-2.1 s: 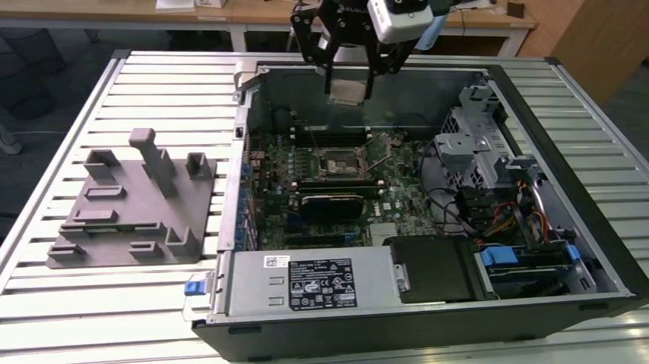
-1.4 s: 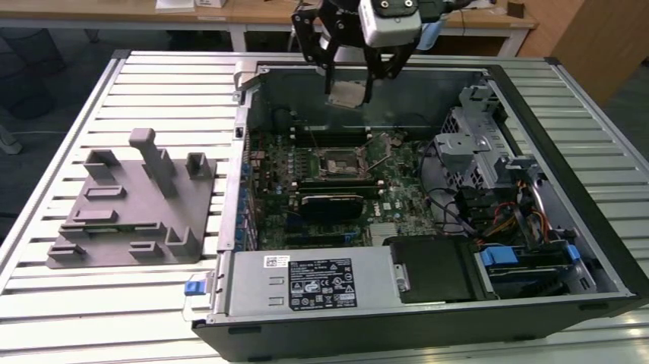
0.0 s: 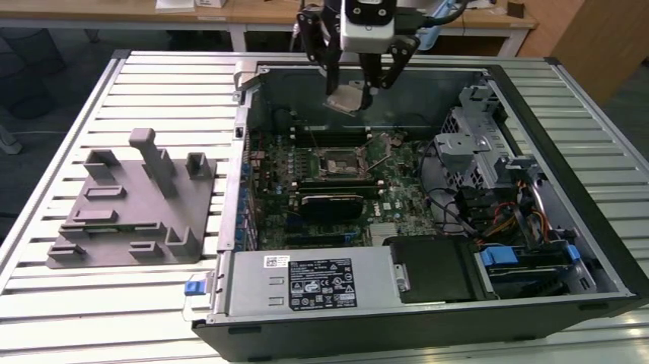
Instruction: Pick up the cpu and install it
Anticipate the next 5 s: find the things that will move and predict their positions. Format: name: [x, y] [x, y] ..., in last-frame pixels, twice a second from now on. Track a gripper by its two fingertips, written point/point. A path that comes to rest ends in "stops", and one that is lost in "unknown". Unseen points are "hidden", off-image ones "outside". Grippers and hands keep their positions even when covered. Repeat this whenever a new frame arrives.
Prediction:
silver square CPU: [347, 99] [347, 102] [347, 104] [346, 107] [345, 109] [345, 111] [345, 113] [345, 115] stops
gripper: [362, 114]/[334, 102] [362, 118]/[335, 104] [361, 121]/[336, 106] [360, 124]/[337, 108] [359, 127]/[338, 110] [358, 129]/[339, 111] [356, 131]/[340, 112] [355, 134]/[341, 114] [354, 136]/[342, 116] stops

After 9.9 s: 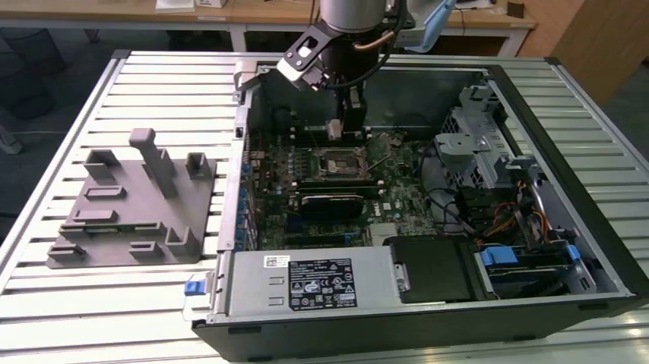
silver square CPU: [343, 129] [343, 131] [343, 133] [343, 136] [342, 139] [341, 141] [341, 143] [341, 144] [341, 146] stops
gripper: [346, 146]/[342, 127] [346, 147]/[342, 129] [345, 151]/[341, 132] [344, 153]/[341, 134] [344, 155]/[341, 137] [343, 157]/[340, 138] [343, 159]/[340, 140] [343, 159]/[340, 141] [343, 160]/[340, 142] [343, 163]/[340, 145] [342, 166]/[340, 148]

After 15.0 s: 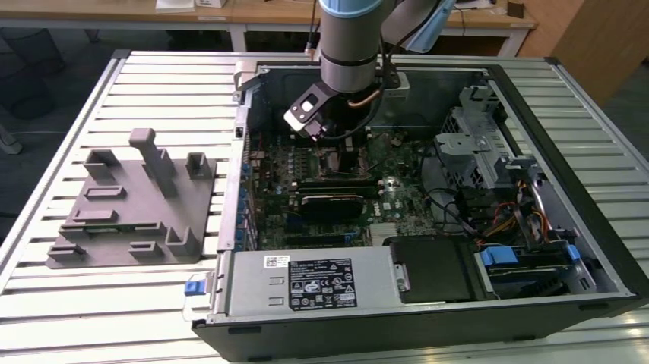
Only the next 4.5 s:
gripper: [343, 176]/[341, 159] [343, 176]/[341, 159] [343, 177]/[340, 157] [343, 177]/[340, 157] [343, 175]/[341, 155] [343, 171]/[341, 157] [343, 165]/[342, 159] [343, 160]/[343, 160] stops

